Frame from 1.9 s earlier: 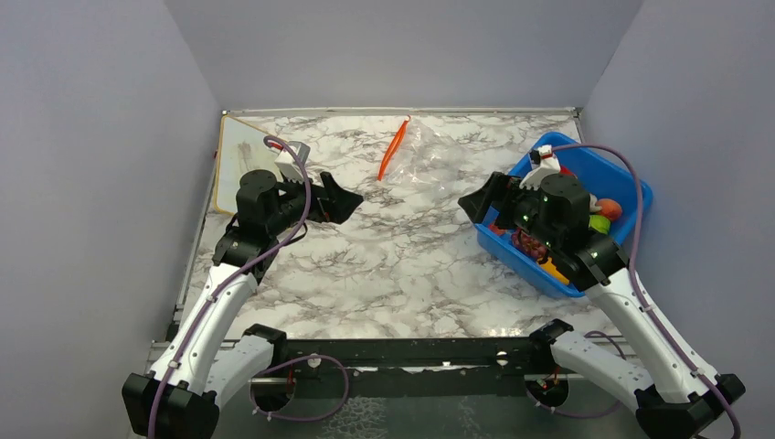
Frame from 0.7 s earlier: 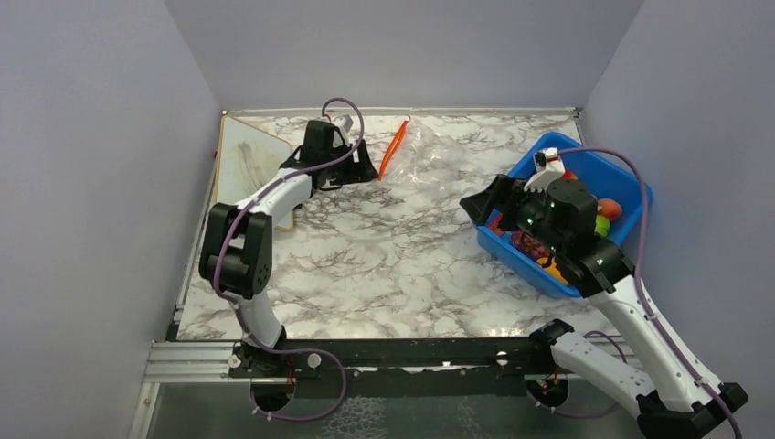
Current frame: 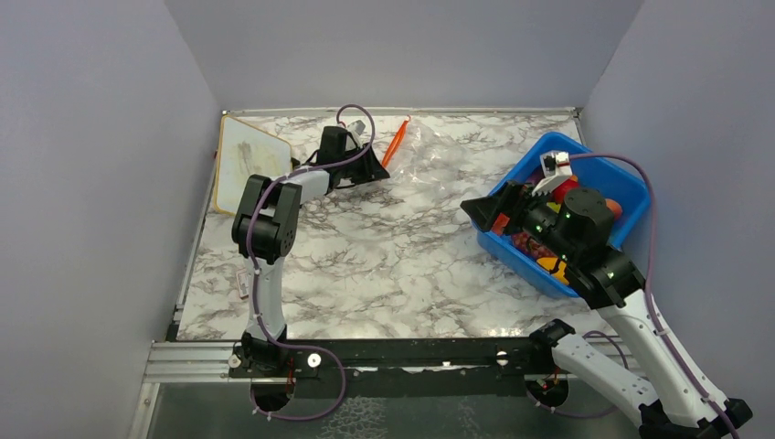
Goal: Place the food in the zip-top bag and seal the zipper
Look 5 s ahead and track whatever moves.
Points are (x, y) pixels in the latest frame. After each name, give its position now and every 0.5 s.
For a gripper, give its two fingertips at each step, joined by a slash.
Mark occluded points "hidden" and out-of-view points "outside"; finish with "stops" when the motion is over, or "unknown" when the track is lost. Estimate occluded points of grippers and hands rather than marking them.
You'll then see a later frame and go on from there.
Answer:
clear zip-top bag with orange zipper: (424, 156) (429, 158) (421, 163) (394, 173) (366, 184) (389, 200) (390, 203) (389, 204) stops
robot's left gripper: (380, 176)/(387, 174) (387, 175)/(387, 175) (380, 177)/(380, 177) (371, 184)/(371, 184) (364, 197)/(364, 197) (372, 211)/(372, 211) (375, 216)/(376, 217) stops
robot's right gripper: (464, 202)/(492, 200) (463, 205)/(490, 204) (457, 212)/(481, 213) (447, 213)/(461, 217) (419, 202)/(432, 208) (390, 183)/(405, 190) (386, 185)/(399, 192) (384, 183)/(396, 191) stops

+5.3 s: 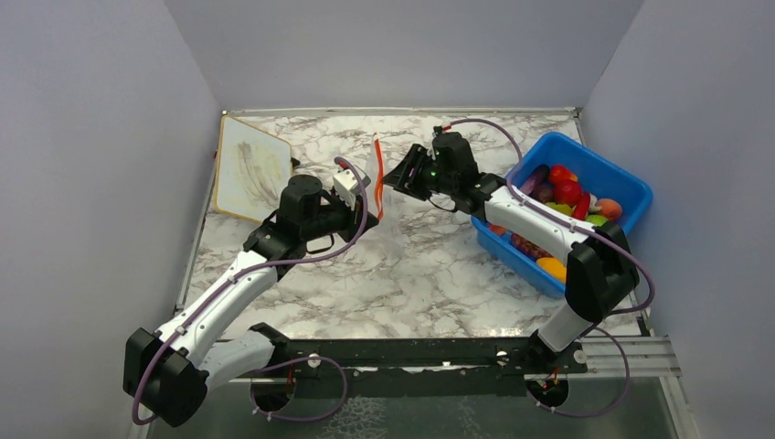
clear zip-top bag with orange zipper: (381, 201) (383, 201) (385, 202) (385, 199) (385, 194) (385, 194) (384, 202) (386, 204) (387, 205) (393, 199) (404, 195)
robot's left gripper: (378, 219)/(379, 220) (378, 219)/(379, 220) (379, 220)/(379, 220) (380, 221)/(380, 221) (361, 209)/(382, 215) (367, 198)/(392, 198) (382, 198)/(383, 198) (378, 202)/(379, 203) (384, 207)/(384, 207) (368, 207)/(368, 207) (365, 197)/(387, 203)
robot's right gripper: (382, 181)/(394, 188) (378, 196)/(388, 202) (381, 203)/(387, 206) (380, 197)/(381, 197) (388, 211)/(389, 210) (389, 207)/(390, 206) (391, 210)/(393, 209) (411, 208)/(414, 207) (392, 197)/(404, 195) (418, 192)/(419, 192) (416, 191)/(417, 191)

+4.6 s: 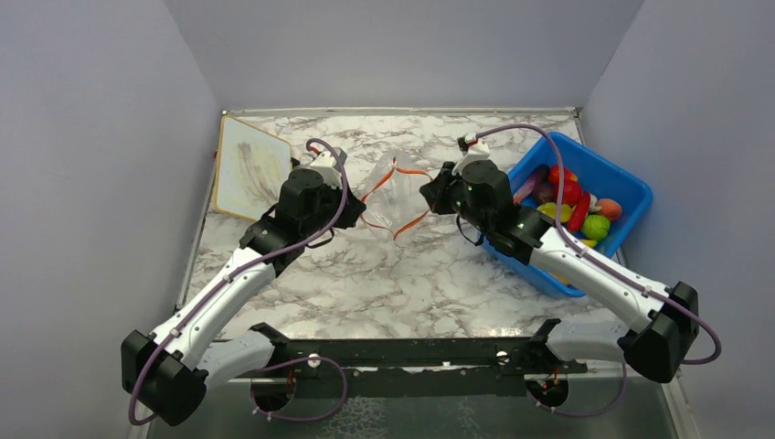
clear zip-top bag with orange zipper: (395, 198) (407, 195) (406, 198) (396, 200) (385, 202) (377, 211) (371, 215) stops
robot's left gripper: (364, 205)/(364, 205) (368, 191)/(392, 199) (388, 177)/(412, 190) (381, 182)/(386, 184) (353, 173)/(353, 173) (352, 198)/(352, 198) (357, 205)/(358, 205) (362, 208)/(362, 208) stops
robot's right gripper: (422, 188)/(423, 188) (413, 190)/(414, 190) (409, 188)/(411, 188) (410, 191)/(412, 191) (418, 201)/(420, 201) (395, 222)/(401, 222) (390, 219)/(408, 215) (417, 202)/(434, 198) (481, 187)/(495, 190) (516, 195)/(525, 199) (516, 200)/(525, 204)

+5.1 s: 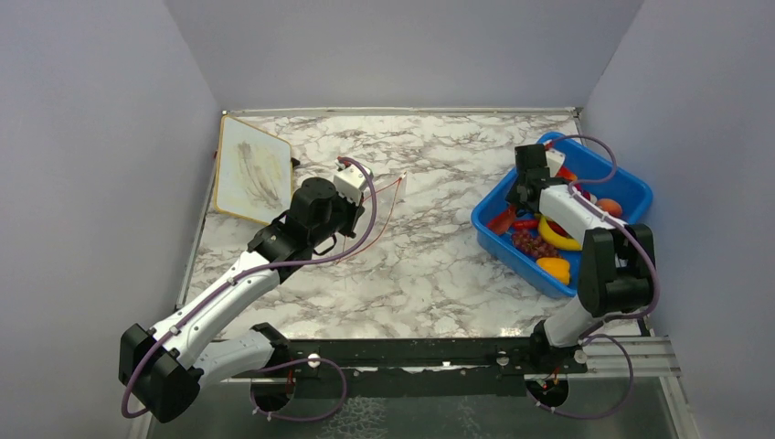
clear zip-top bag with orange zipper: (369, 218) (369, 218) (369, 218) (371, 218) (372, 218) (377, 218) (383, 218) (389, 218) (388, 215) (385, 220) (383, 221)
red watermelon slice: (503, 221) (504, 218) (509, 206) (513, 184) (457, 195) (401, 227) (396, 230) (391, 223) (389, 222) (387, 227) (385, 227)
robot's left gripper: (363, 208)/(364, 208) (363, 209)/(363, 209) (363, 209)/(364, 209) (366, 210)/(366, 210) (371, 210)/(371, 210) (375, 210)/(376, 210) (378, 212)/(378, 212) (384, 212)/(384, 212) (386, 211)/(386, 212) (378, 209)/(378, 210) (377, 205)/(377, 206)
robot's right gripper: (516, 199)/(525, 204) (520, 196)/(522, 197) (530, 181)/(532, 182) (534, 155)/(536, 156) (461, 160)/(463, 161) (403, 193)/(404, 194) (403, 200)/(405, 200) (403, 193)/(405, 194) (402, 190)/(405, 192) (392, 185)/(408, 187) (400, 209)/(417, 210)

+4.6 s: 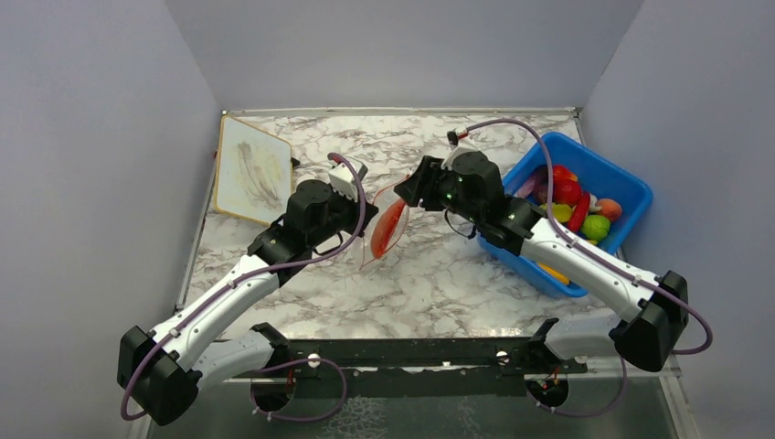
clear zip-top bag with orange zipper: (384, 222) (383, 221) (381, 219) (381, 210) (381, 200) (379, 204) (374, 217) (377, 221) (375, 217) (363, 219) (365, 223)
red watermelon slice: (386, 228) (384, 227) (383, 227) (384, 217) (385, 206) (383, 209) (375, 224) (374, 229) (373, 227) (357, 229) (358, 232)
robot's left gripper: (377, 208)/(377, 208) (377, 206)/(377, 206) (376, 203)/(376, 203) (346, 170)/(346, 170) (359, 185)/(359, 185) (364, 187)/(365, 187) (375, 201)/(376, 201) (376, 205)/(376, 205) (373, 199)/(373, 199) (361, 203)/(362, 203) (363, 207)/(363, 207)
robot's right gripper: (396, 188)/(412, 189) (399, 212)/(416, 214) (402, 221)/(411, 222) (408, 181)/(410, 181) (404, 194)/(405, 194) (395, 206)/(396, 205) (388, 208)/(401, 206) (414, 189)/(432, 185) (481, 163)/(498, 165) (534, 168)/(551, 173) (539, 185)/(560, 191)

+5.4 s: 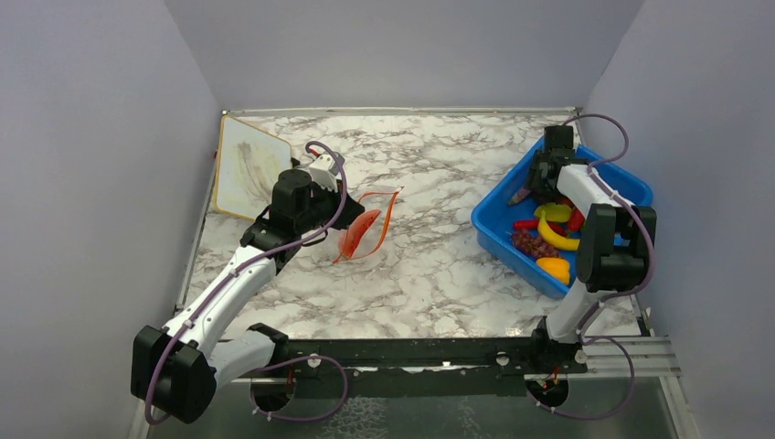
clear zip-top bag with orange zipper: (366, 223) (366, 223) (366, 223) (366, 224) (370, 223) (373, 224) (380, 224) (380, 222) (383, 222) (386, 222) (392, 224)
red watermelon slice: (358, 233) (358, 233) (358, 233) (358, 234) (365, 233) (374, 233) (383, 238) (383, 231) (383, 228) (388, 234) (411, 246)
dark purple round fruit: (544, 193) (544, 193) (544, 193) (545, 178) (488, 172) (410, 210) (390, 219) (388, 238) (385, 240) (382, 243) (378, 246)
robot's left gripper: (363, 207)/(363, 207) (363, 207)/(363, 207) (363, 206)/(363, 206) (362, 208)/(363, 208) (368, 205)/(368, 205) (375, 203)/(376, 203) (382, 202)/(382, 202) (384, 199)/(384, 199) (384, 199)/(384, 199) (381, 201)/(381, 201) (371, 200)/(371, 200)
robot's right gripper: (534, 189)/(557, 195) (532, 196)/(553, 202) (535, 195)/(552, 200) (541, 178)/(559, 186) (478, 167)/(496, 170) (404, 213)/(418, 210) (383, 224)/(400, 221) (389, 217)/(411, 213) (401, 221)/(421, 219) (401, 225)/(402, 225) (399, 208)/(401, 208)

